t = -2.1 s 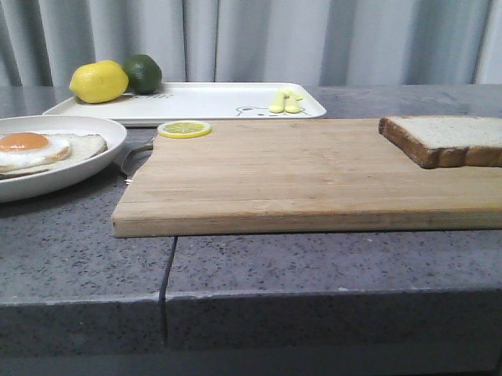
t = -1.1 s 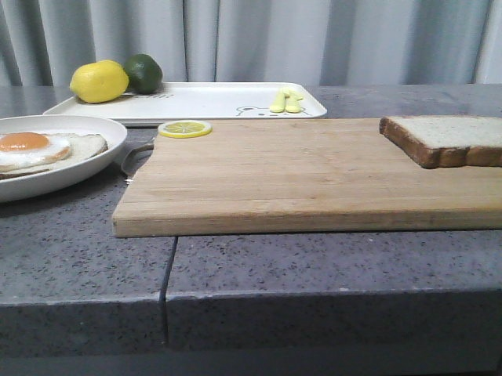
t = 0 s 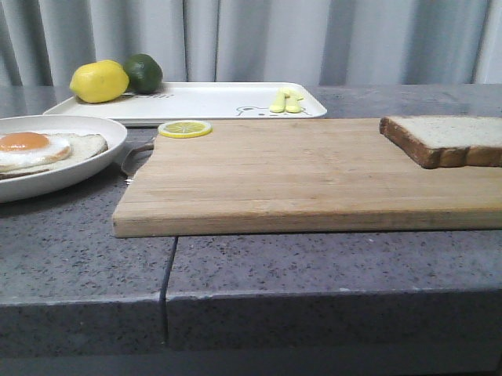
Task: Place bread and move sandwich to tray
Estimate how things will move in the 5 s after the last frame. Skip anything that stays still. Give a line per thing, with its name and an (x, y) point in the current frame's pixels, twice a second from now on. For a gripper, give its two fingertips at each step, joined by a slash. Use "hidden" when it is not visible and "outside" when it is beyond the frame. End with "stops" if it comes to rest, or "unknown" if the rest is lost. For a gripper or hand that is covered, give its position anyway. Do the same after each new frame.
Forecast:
slice of bread: (449, 141) (444, 140) (440, 123) (361, 102) (231, 85) (101, 69) (46, 71) (43, 86) (39, 101) (40, 108) (43, 110)
robot's right gripper: outside outside outside outside outside outside/(221, 8) (138, 48)/(147, 61) (132, 66)/(141, 78) (129, 84)/(138, 96) (126, 81)/(140, 100) (116, 68)/(149, 112)

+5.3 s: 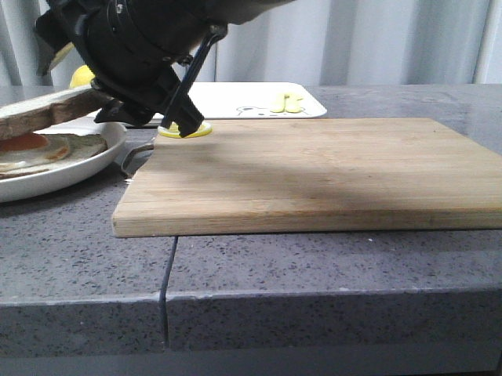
slice of bread: (45, 111) (48, 115) (51, 119) (53, 123) stops
robot's right gripper: (112, 69)/(148, 111) (107, 74)/(150, 108) (119, 63)/(163, 94) (182, 39)/(223, 69) outside outside outside outside outside stops

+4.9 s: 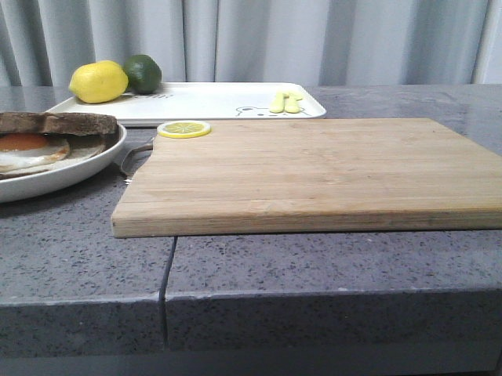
slice of bread: (53, 123) (53, 123) (53, 123) (54, 123) (55, 123) (58, 121) (65, 53) (69, 3) hidden (187, 26) (193, 45)
white plate with egg toast: (47, 157) (47, 157) (47, 157) (47, 157) (48, 157) (50, 156) (59, 84) (59, 17) (107, 9) (167, 36) (187, 69)
robot's left gripper: outside outside outside outside outside outside outside outside (51, 17)/(52, 16) (127, 53)/(128, 52) (137, 91)/(138, 90)

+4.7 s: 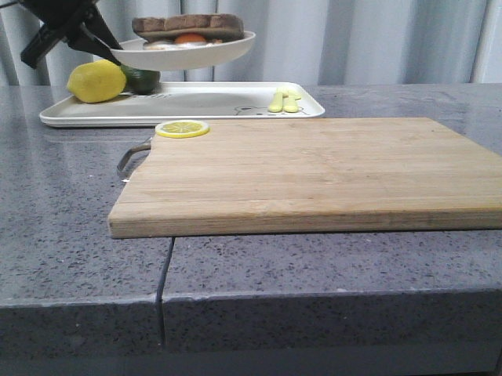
slice of bread: (187, 26) (196, 58) (202, 78) stops
white plate with egg toast: (183, 52) (191, 81) (195, 99) stops
robot's left gripper: (135, 69)/(136, 69) (140, 104)/(141, 103) (148, 113)/(149, 112) (148, 115)/(149, 114) (140, 119)/(156, 106) (130, 93)/(148, 81) outside outside outside outside outside

